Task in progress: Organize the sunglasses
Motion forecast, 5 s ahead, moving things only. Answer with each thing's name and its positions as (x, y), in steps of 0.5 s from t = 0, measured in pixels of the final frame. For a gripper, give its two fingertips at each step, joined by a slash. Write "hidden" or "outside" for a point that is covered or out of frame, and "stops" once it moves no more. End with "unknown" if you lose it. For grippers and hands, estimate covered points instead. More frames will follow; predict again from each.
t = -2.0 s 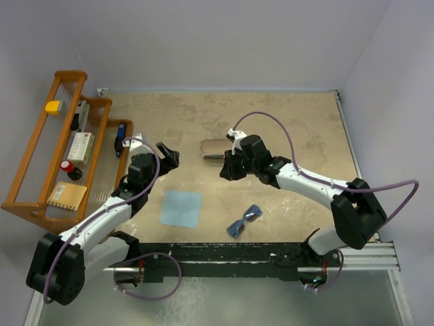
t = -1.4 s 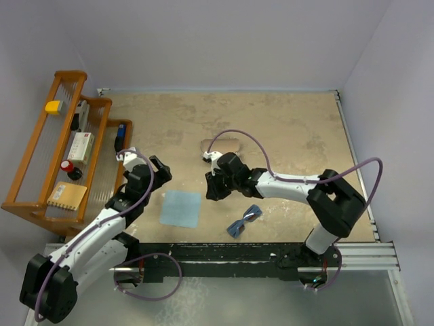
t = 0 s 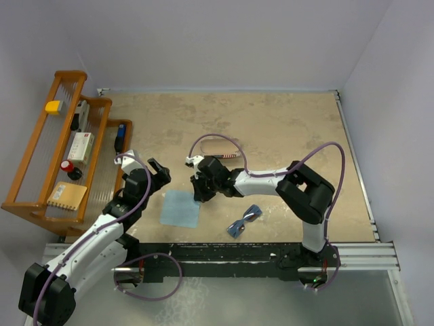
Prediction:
light blue cleaning cloth: (180, 209) (180, 209) (192, 200) (202, 191) stops
robot's left gripper: (151, 178)/(167, 169) (151, 179)/(168, 170) (153, 179)/(169, 170) (155, 179)/(171, 171) (158, 183)/(175, 175) (165, 182)/(183, 176) (175, 176)/(187, 174) (182, 177)/(192, 176) (186, 175)/(191, 175) (187, 176)/(189, 175) (186, 176)/(187, 176)
robot's right gripper: (195, 198)/(195, 198) (197, 197)/(197, 197) (209, 187)/(209, 187) (215, 177)/(215, 177) stops

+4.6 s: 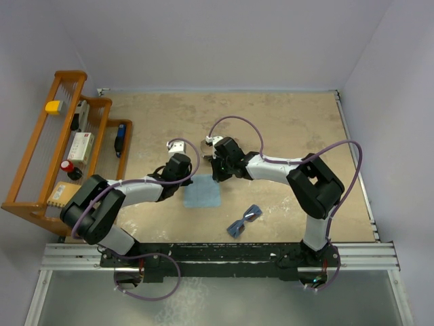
light blue cleaning cloth: (202, 191) (201, 191) (200, 191) (200, 192) (200, 194) (200, 196) (200, 197) stops
robot's left gripper: (187, 176)/(188, 175) (186, 175)/(186, 175) (187, 174)/(188, 174) (186, 177)/(187, 177) (185, 177)/(186, 177) (184, 181)/(185, 181) (184, 184)/(185, 184) (184, 187)/(185, 187) (184, 190)/(185, 190) stops
robot's right gripper: (214, 178)/(214, 178) (214, 178)/(214, 178) (216, 179)/(216, 179) (215, 180)/(215, 180) (213, 186)/(213, 186) (213, 189)/(213, 189) (212, 192)/(212, 192) (214, 197)/(214, 197) (213, 198)/(213, 198) (211, 199)/(212, 199) (211, 204)/(213, 203)

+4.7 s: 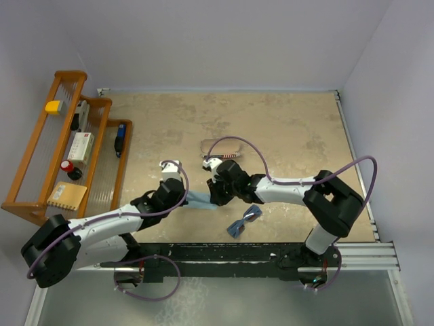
robot's left gripper: (185, 191)/(186, 191) (184, 194)/(185, 194) (183, 196)/(185, 196) (180, 196)/(183, 196) (182, 196)/(184, 196) (182, 195)/(185, 195) (181, 198)/(186, 198) (179, 202)/(185, 202) (178, 202)/(184, 201) (182, 202)/(187, 202) (184, 202)/(186, 202)

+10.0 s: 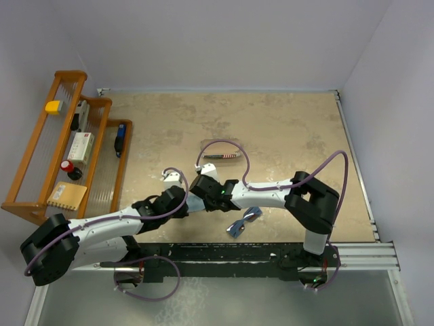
light blue cleaning cloth: (199, 203) (201, 203) (207, 196) (217, 181) (217, 159) (218, 152) (218, 151) (218, 149) (218, 150) (218, 153) (219, 157)
robot's left gripper: (187, 207)/(187, 207) (188, 205)/(189, 205) (197, 195)/(197, 195) (208, 179)/(209, 179) (205, 159)/(206, 159) (208, 151)/(209, 151) (207, 147)/(208, 147) (208, 149)/(209, 149) (209, 150)/(210, 150) (207, 156)/(208, 156) (207, 161)/(208, 161)
robot's right gripper: (211, 203)/(211, 203) (213, 204)/(213, 204) (220, 197)/(220, 197) (229, 183)/(229, 183) (230, 159)/(230, 159) (229, 150)/(229, 150) (230, 149)/(230, 149) (231, 149)/(231, 149) (231, 149)/(231, 149) (232, 154)/(232, 154) (234, 159)/(234, 159)

